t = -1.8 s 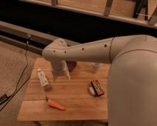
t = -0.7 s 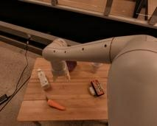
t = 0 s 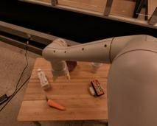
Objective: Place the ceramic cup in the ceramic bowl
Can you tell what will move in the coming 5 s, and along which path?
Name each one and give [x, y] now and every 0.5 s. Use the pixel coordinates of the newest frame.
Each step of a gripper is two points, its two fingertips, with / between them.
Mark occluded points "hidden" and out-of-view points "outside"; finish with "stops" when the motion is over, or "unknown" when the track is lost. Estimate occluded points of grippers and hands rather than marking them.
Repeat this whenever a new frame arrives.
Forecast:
robot's right gripper: [54, 83]/[69, 82] [54, 83]/[69, 82] [60, 82]/[75, 80] [75, 73]/[89, 70] [88, 66]/[101, 63] [89, 63]/[101, 60] [88, 65]/[99, 62] [87, 67]/[98, 63] [87, 68]/[97, 65] [90, 68]/[94, 67] [92, 67]/[93, 67]

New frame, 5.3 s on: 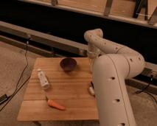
robot's right gripper: [91, 66]/[92, 65] [84, 63]/[85, 62] [77, 61]/[78, 60] [71, 59]/[72, 58] [67, 61]/[68, 60] [65, 64]/[66, 63] [64, 64]/[65, 63] [63, 69]/[67, 61] [62, 71]/[69, 59] [62, 71]/[68, 59] [62, 69]/[69, 57]

